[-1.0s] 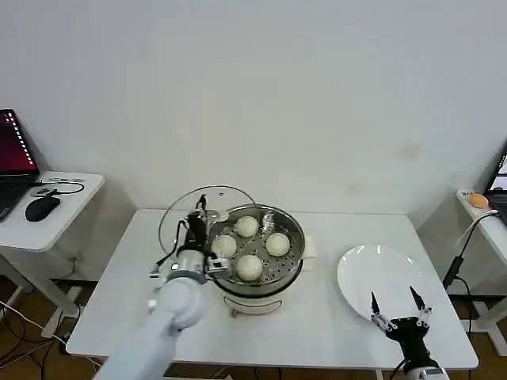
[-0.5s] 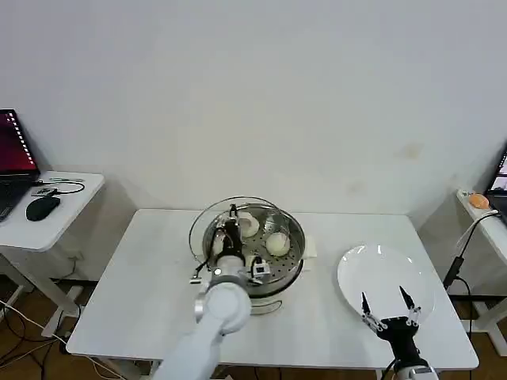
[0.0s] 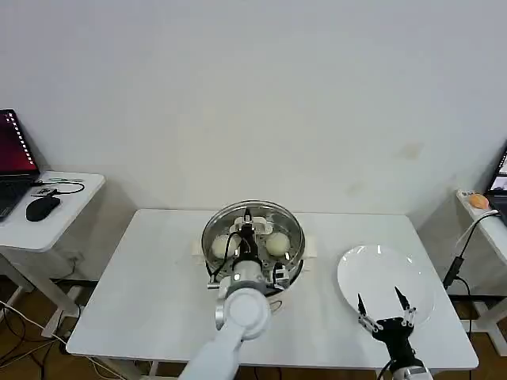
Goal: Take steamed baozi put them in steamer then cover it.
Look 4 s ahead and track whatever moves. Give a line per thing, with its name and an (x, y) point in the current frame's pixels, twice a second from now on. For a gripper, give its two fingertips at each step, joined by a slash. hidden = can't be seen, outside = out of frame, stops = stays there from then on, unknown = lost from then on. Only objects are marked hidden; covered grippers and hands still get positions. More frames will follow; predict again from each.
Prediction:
robot's left gripper: (254, 211)/(254, 211) (256, 216)/(256, 216) (257, 217)/(257, 217) (256, 207)/(258, 227) (254, 208)/(258, 229) (244, 209)/(251, 231) (189, 207)/(217, 225) (136, 254)/(171, 259) (122, 288)/(157, 289)
robot's right gripper: (361, 289)/(393, 284) (360, 291)/(391, 285) (358, 291)/(389, 286) (356, 291)/(387, 286) (354, 294)/(385, 287) (354, 295)/(385, 289) (356, 299)/(387, 292) (355, 303)/(385, 296) (352, 307)/(382, 299)

